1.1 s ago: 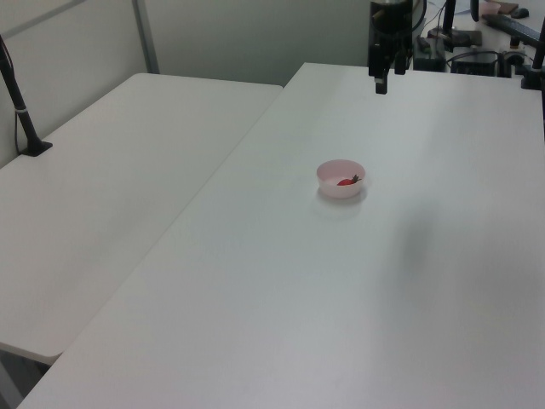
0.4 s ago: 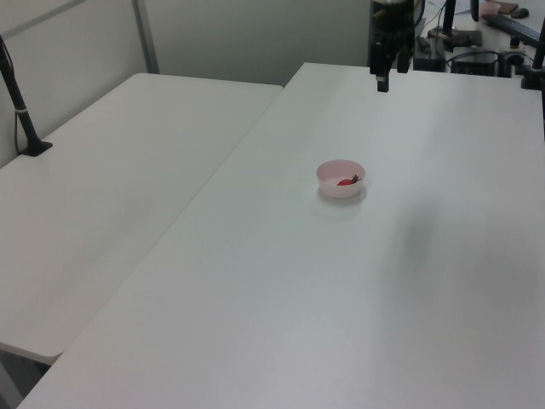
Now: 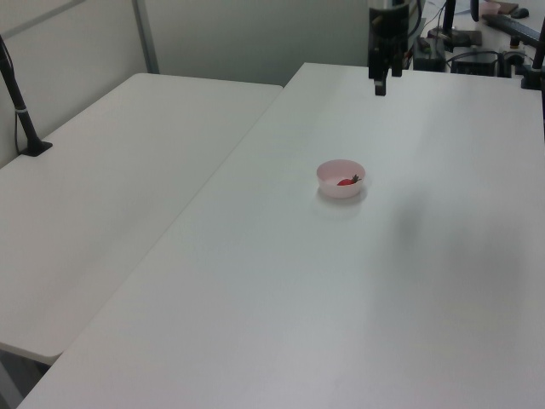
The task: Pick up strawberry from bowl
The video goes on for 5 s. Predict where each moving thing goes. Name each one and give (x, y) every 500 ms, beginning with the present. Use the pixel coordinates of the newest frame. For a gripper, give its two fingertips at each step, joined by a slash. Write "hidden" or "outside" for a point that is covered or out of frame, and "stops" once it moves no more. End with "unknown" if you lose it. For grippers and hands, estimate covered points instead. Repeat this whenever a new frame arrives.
red strawberry: (347, 184) (347, 184) (347, 184) (347, 184) (347, 184) (347, 184) (347, 184) (346, 184) (346, 183) (344, 176) (341, 166)
gripper: (396, 79)/(381, 96) (364, 133)/(354, 150) (359, 151)/(349, 167) (355, 162)/(345, 177) (355, 170)/(346, 184) (356, 176)/(347, 189) (350, 172)/(346, 176) (357, 162)/(346, 177) (354, 171)/(341, 186) (355, 180)/(344, 193) (351, 169)/(343, 177)

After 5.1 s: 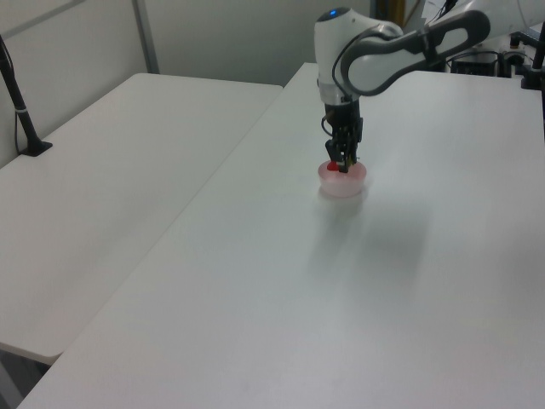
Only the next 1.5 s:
red strawberry: (341, 164) (364, 144) (376, 148) (382, 151)
gripper: (352, 163)/(345, 171) (373, 141)/(366, 149) (389, 143)/(380, 154) (390, 108)/(375, 126)

